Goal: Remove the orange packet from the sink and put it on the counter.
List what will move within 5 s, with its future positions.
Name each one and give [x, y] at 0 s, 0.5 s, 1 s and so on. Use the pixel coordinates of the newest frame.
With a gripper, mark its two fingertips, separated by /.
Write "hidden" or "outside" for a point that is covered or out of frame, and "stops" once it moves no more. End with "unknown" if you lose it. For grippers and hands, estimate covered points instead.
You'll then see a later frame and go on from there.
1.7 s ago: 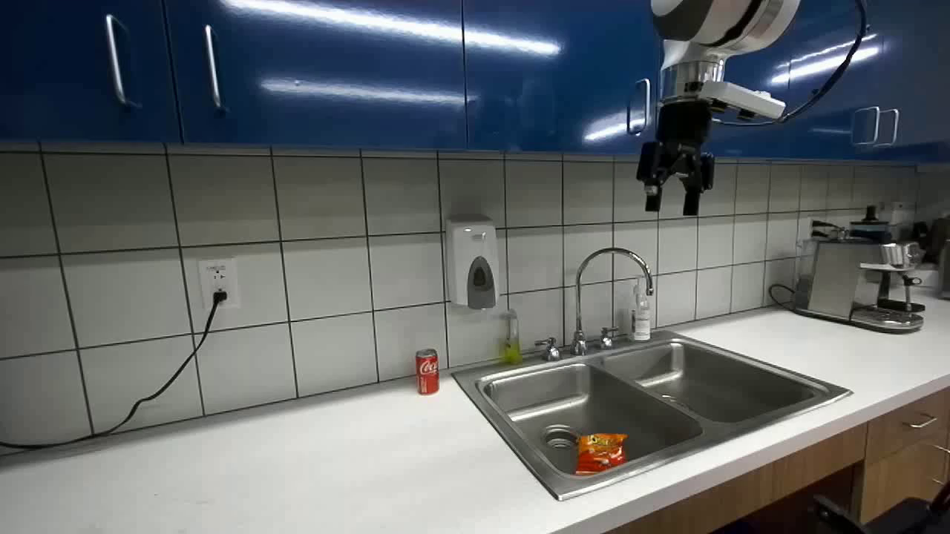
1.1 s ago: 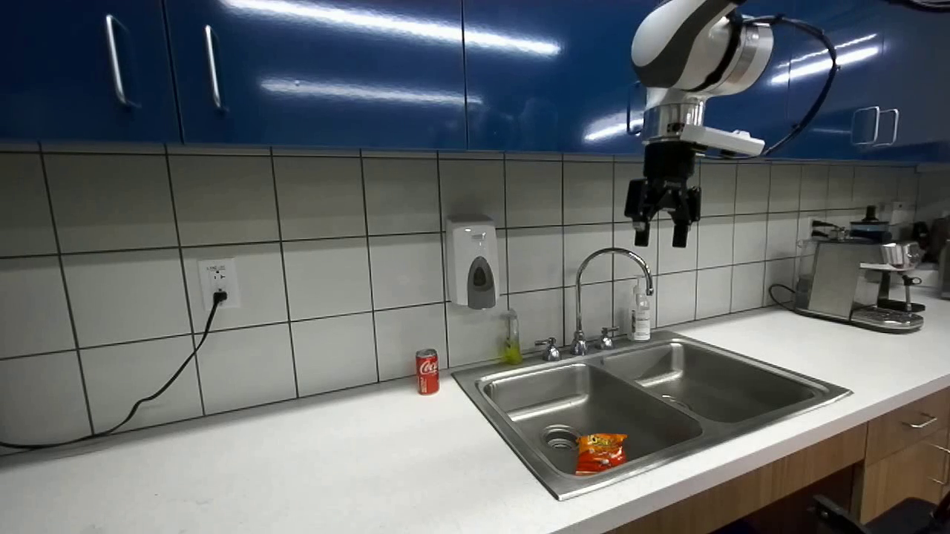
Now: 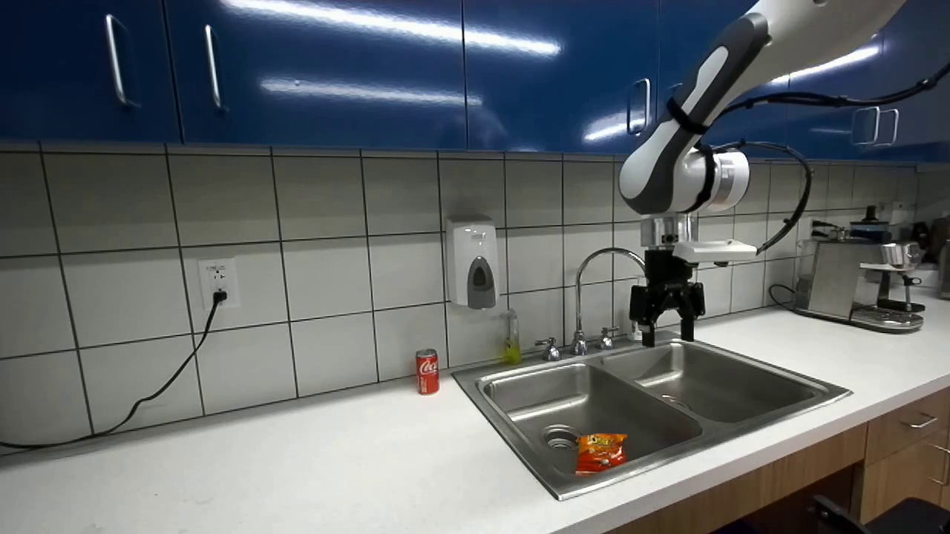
gripper: [685, 340]/[652, 346] [674, 371]/[638, 379] [652, 385]/[615, 392] [633, 389]/[597, 396] [631, 405]/[595, 412] [639, 423]/[603, 431] [640, 434]/[604, 442] [638, 447]/[602, 454] [626, 444]/[594, 451] [613, 447]/[601, 450] [605, 447]/[604, 447]

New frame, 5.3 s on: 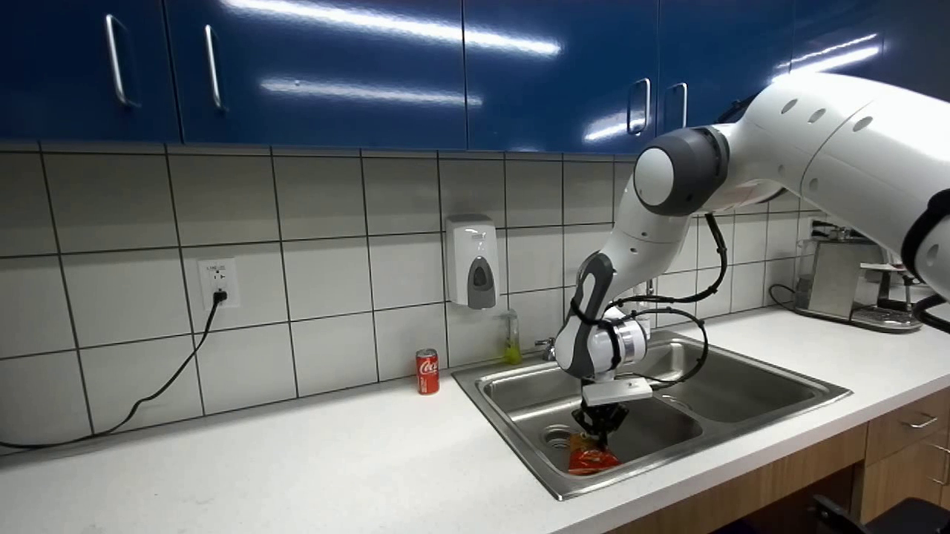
orange snack packet: [591, 455] [580, 434] [574, 399] [572, 388] [570, 377] [560, 401] [549, 426] [536, 447] [521, 460] [500, 460] [494, 472]
gripper: [604, 447]/[602, 447] [589, 423]/[588, 423] [584, 388]/[582, 388] [591, 366]/[589, 367] [580, 362]/[579, 363] [565, 379]/[564, 380] [556, 401]/[555, 402] [544, 422]/[542, 423] [530, 433]/[529, 434] [509, 434]/[507, 436] [495, 442]/[494, 443]

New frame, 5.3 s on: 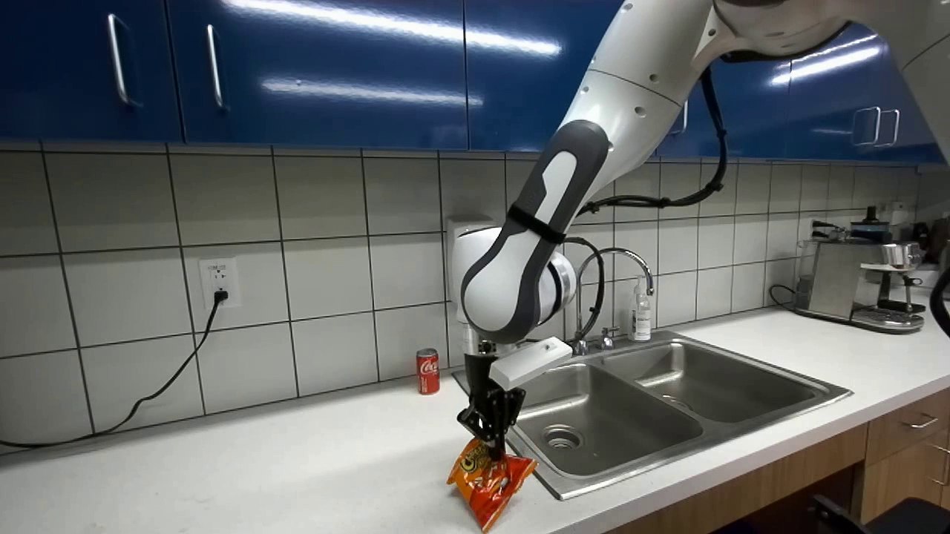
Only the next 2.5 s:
gripper: [498, 454]/[496, 455] [501, 461]/[494, 466] [508, 446]/[481, 466] [519, 425]/[484, 451] [558, 407]/[526, 431] [603, 389]/[575, 411]

